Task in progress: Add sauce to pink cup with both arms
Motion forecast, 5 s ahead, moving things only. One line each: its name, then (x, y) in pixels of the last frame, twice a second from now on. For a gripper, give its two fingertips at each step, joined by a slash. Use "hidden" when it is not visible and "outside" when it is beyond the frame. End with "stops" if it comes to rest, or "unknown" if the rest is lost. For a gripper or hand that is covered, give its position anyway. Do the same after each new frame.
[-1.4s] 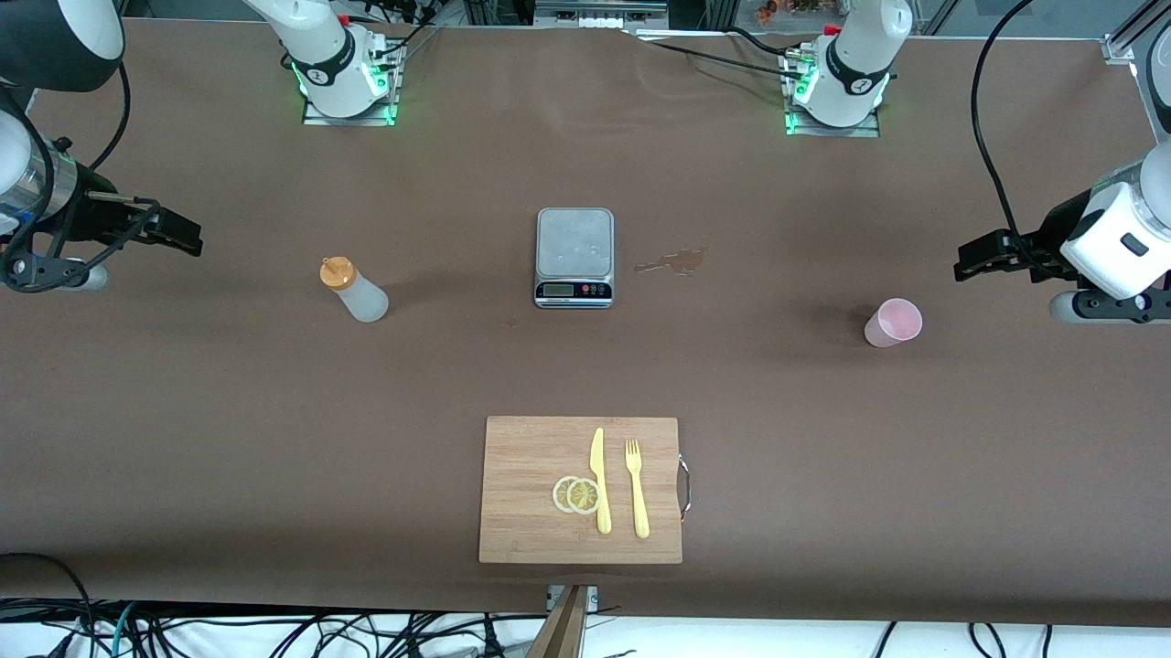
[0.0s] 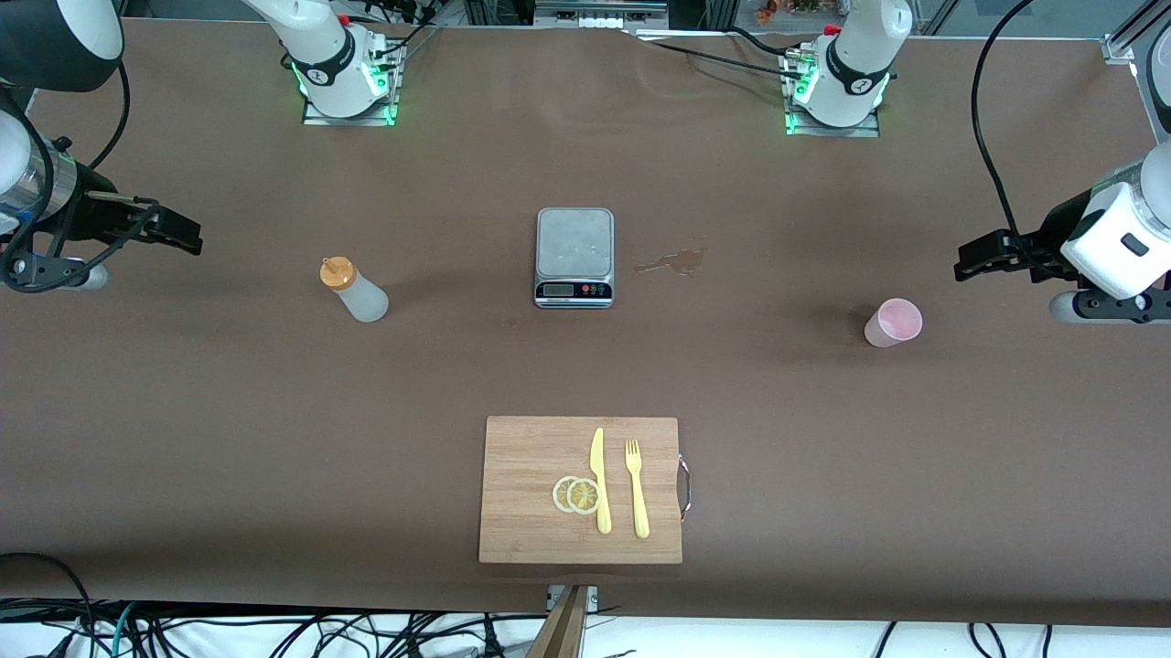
robot's left gripper: (959, 273)/(1029, 274) (961, 274)/(1031, 274) (960, 273)/(1029, 274) (960, 274)/(1030, 275) (960, 278)/(1029, 279) (965, 280)/(1033, 280) (964, 280)/(1032, 280) (963, 280)/(1032, 280) (957, 280)/(1025, 281) (960, 281)/(1027, 284) (973, 302)/(1034, 307)

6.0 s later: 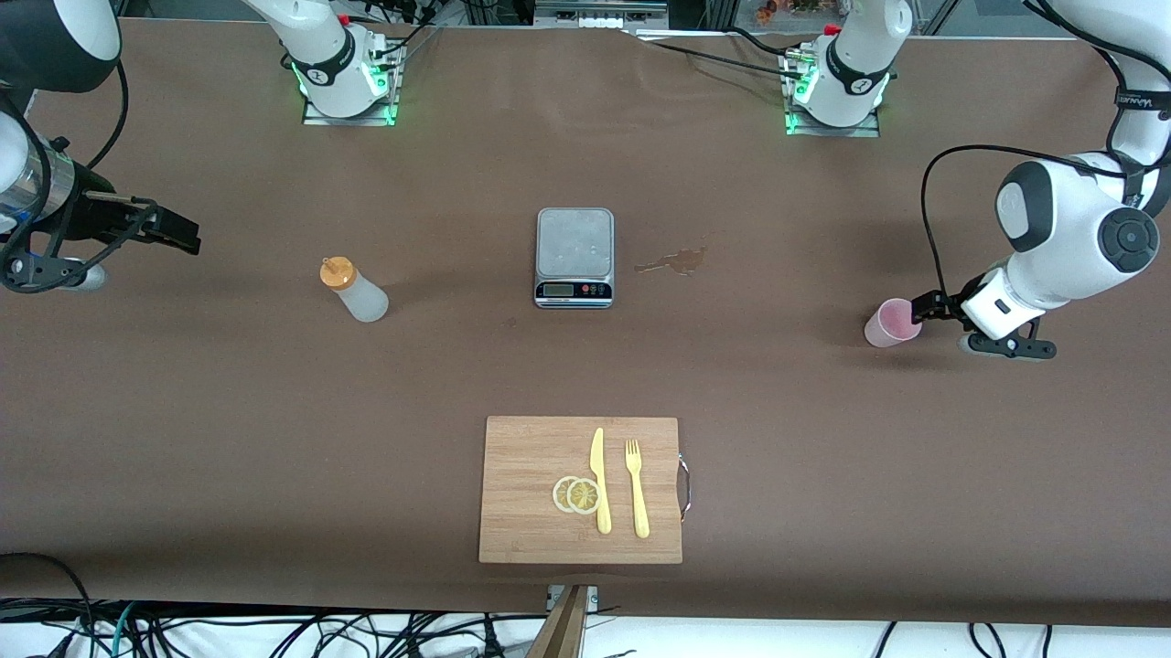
pink cup: (893, 324) (893, 324) (893, 324) (893, 324) (890, 326) (824, 327) (682, 287) (608, 240) (576, 219) stops
robot's left gripper: (915, 320)/(963, 326) (905, 326)/(952, 332) (902, 326)/(946, 332) (906, 327)/(930, 330) (916, 329)/(917, 329) (847, 334)/(848, 335) (700, 287)/(702, 287) (626, 234)/(627, 234) (588, 213)/(589, 213) (593, 220)/(594, 220) (584, 227)/(603, 229)
robot's right gripper: (123, 241)/(194, 248) (123, 241)/(194, 248) (123, 241)/(194, 248) (123, 241)/(194, 248) (123, 241)/(193, 248) (122, 241)/(192, 248) (127, 231)/(197, 238) (129, 227)/(199, 234) (130, 223)/(199, 230) (143, 224)/(211, 229) (149, 222)/(217, 225)

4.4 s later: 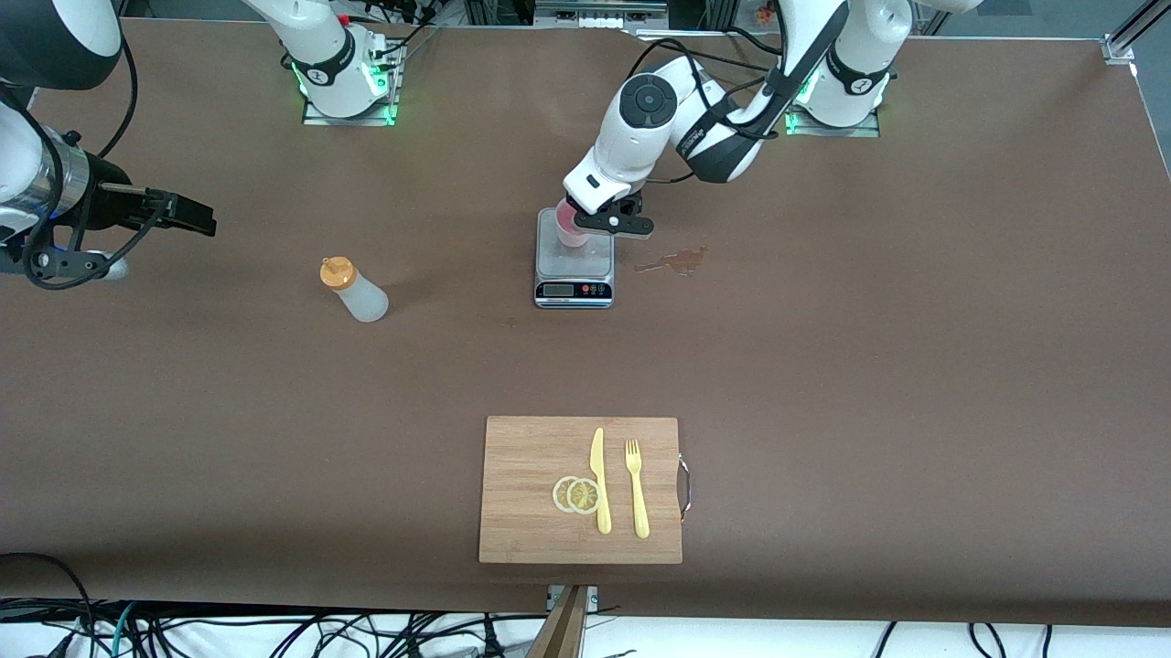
sauce bottle with orange cap: (355, 291) (355, 291) (355, 291) (355, 291) (355, 291) (355, 291) (355, 291) (355, 291) (357, 290) (370, 286) (413, 270)
robot's left gripper: (591, 218)/(593, 218) (590, 225)/(600, 226) (576, 231)/(622, 233) (658, 259)/(719, 255) (854, 281)/(917, 273) (942, 272)/(1006, 269) (966, 269)/(1034, 271) stops
robot's right gripper: (142, 224)/(210, 230) (149, 223)/(217, 226) (149, 223)/(218, 220) (144, 233)/(207, 210) (163, 272)/(198, 226) (233, 288)/(246, 235) (290, 301)/(293, 251) (341, 302)/(339, 255) (372, 301)/(368, 271) (387, 290)/(383, 272) (427, 277)/(422, 258)

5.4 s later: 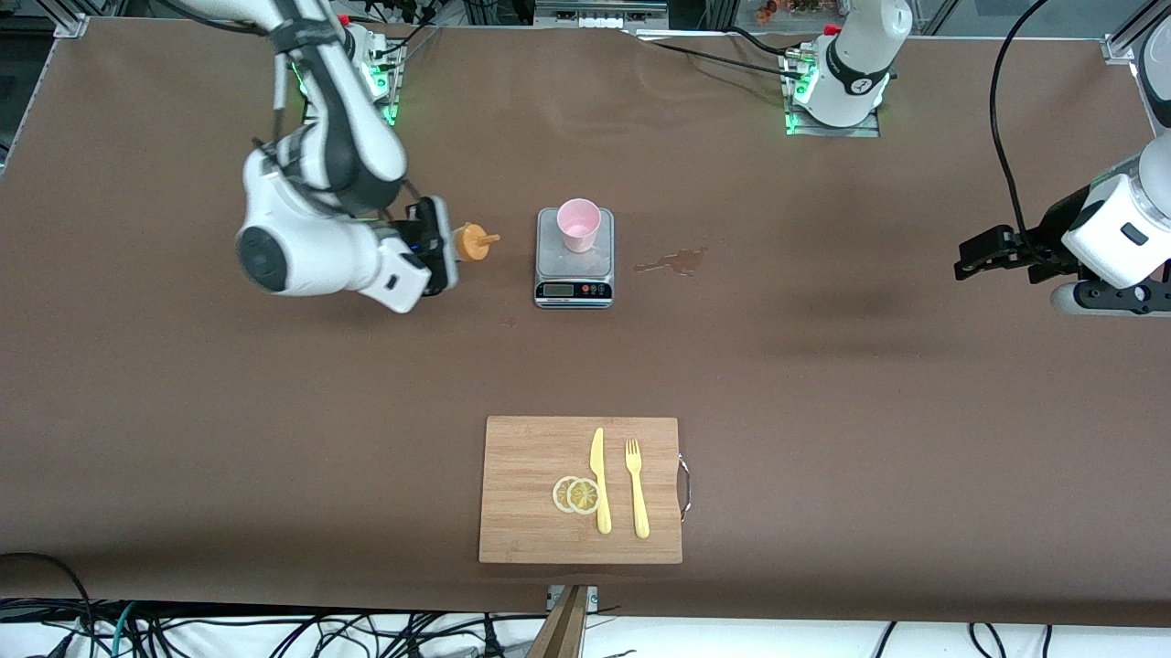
sauce bottle with orange cap: (457, 245) (484, 232) (489, 217) (502, 204) (500, 204) (504, 202) (484, 209) (458, 219) (433, 229) (362, 239) (352, 260)
robot's right gripper: (458, 258)/(455, 239) (486, 239)/(484, 221) (495, 231)/(495, 213) (505, 224)/(505, 208) (504, 221)/(504, 206) (508, 218)/(509, 202) (513, 227)/(517, 211) (493, 233)/(495, 214) (435, 243)/(435, 223) (372, 249)/(368, 229) (372, 264)/(366, 247)

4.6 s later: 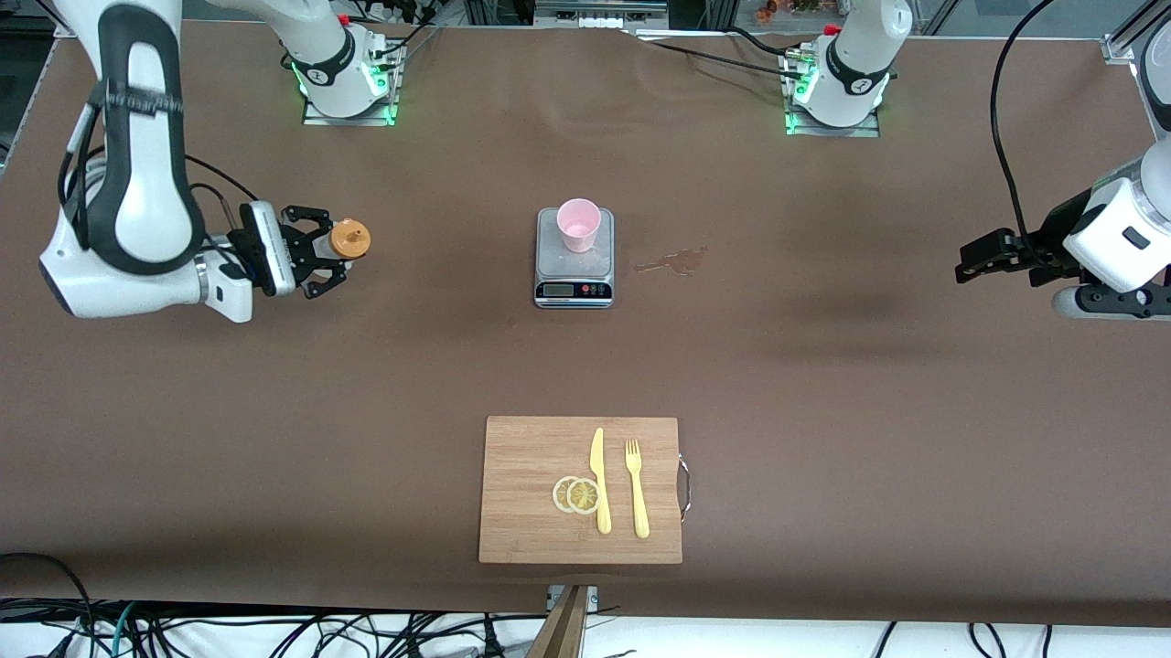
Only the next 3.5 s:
sauce bottle with orange cap: (346, 241) (353, 264) (350, 273) stops
robot's right gripper: (365, 252)/(359, 233) (373, 266)/(367, 249) (369, 274)/(362, 254) (357, 281)/(338, 238) (282, 290)/(259, 240) (221, 279)/(203, 220) (186, 276)/(201, 213) (137, 268)/(192, 227)

